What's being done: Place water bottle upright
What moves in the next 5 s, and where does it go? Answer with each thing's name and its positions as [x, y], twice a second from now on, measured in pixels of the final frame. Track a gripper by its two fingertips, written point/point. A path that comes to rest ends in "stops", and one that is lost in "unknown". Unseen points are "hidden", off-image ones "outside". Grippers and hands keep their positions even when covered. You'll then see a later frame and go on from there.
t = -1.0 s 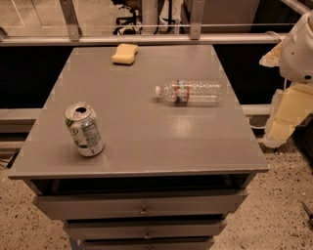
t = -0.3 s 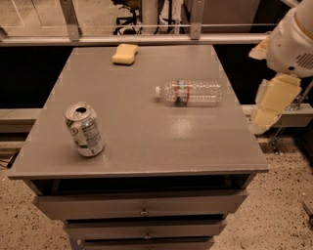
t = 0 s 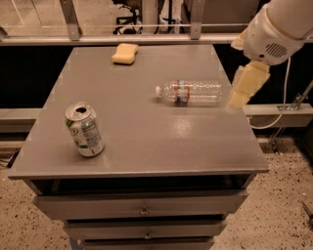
clear plastic water bottle: [190, 91] [190, 91] [190, 91] [190, 91] [190, 90] [187, 84] [178, 74] [166, 62] [157, 50] [160, 47] [165, 51]
robot gripper with yellow fingers: [231, 110]/[232, 45] [202, 99]/[207, 43] [180, 101]/[188, 52] [177, 103]/[183, 65] [177, 100]/[179, 81] [174, 91]/[177, 76] [165, 80]/[169, 65] [152, 65]/[156, 50] [144, 49]/[148, 36] [150, 45]/[152, 32] [158, 47]/[159, 35]

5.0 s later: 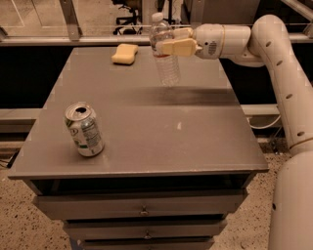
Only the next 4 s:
clear plastic water bottle: [165, 51] [168, 57] [171, 61] [172, 65] [173, 66] [175, 66] [178, 66] [175, 65] [174, 66]
robot gripper with yellow fingers: [158, 47]/[159, 35] [163, 54]/[164, 42] [166, 58]/[167, 46] [167, 63]/[168, 50] [168, 66]/[169, 52] [174, 77]/[175, 51] [180, 87]/[181, 49] [189, 87]/[189, 48] [202, 87]/[202, 47]

